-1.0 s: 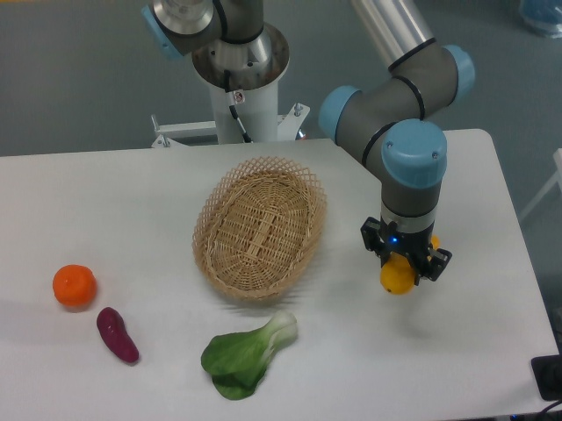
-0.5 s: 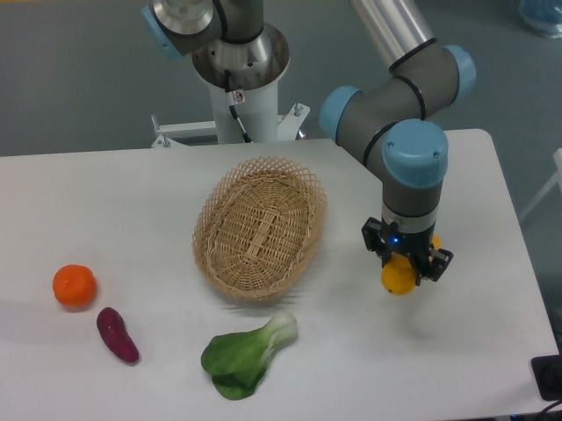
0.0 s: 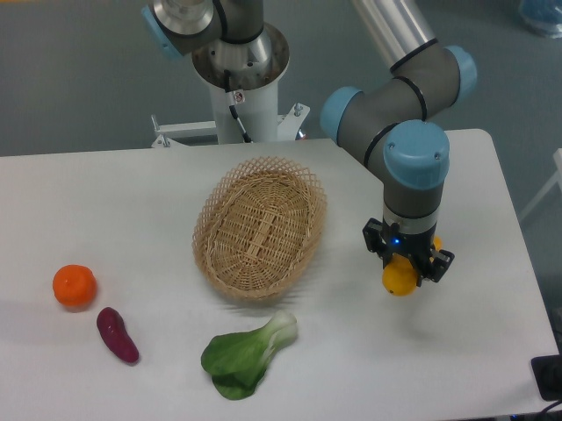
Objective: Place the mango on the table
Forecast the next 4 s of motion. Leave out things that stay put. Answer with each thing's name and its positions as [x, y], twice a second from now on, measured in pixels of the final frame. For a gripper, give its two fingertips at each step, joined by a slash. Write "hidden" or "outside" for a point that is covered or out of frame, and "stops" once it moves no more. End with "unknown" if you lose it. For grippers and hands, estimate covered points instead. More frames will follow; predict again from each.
yellow mango: [409, 266] [407, 261] [405, 244] [401, 233] [396, 235] [392, 245] stops
gripper: [418, 280]/[390, 266] [416, 275]/[389, 262] [411, 253]/[388, 239] [404, 244]/[383, 229] [401, 242]/[379, 227] [408, 245]/[372, 219] [416, 254]/[375, 231] [426, 254]/[384, 227] [432, 259]/[389, 230]

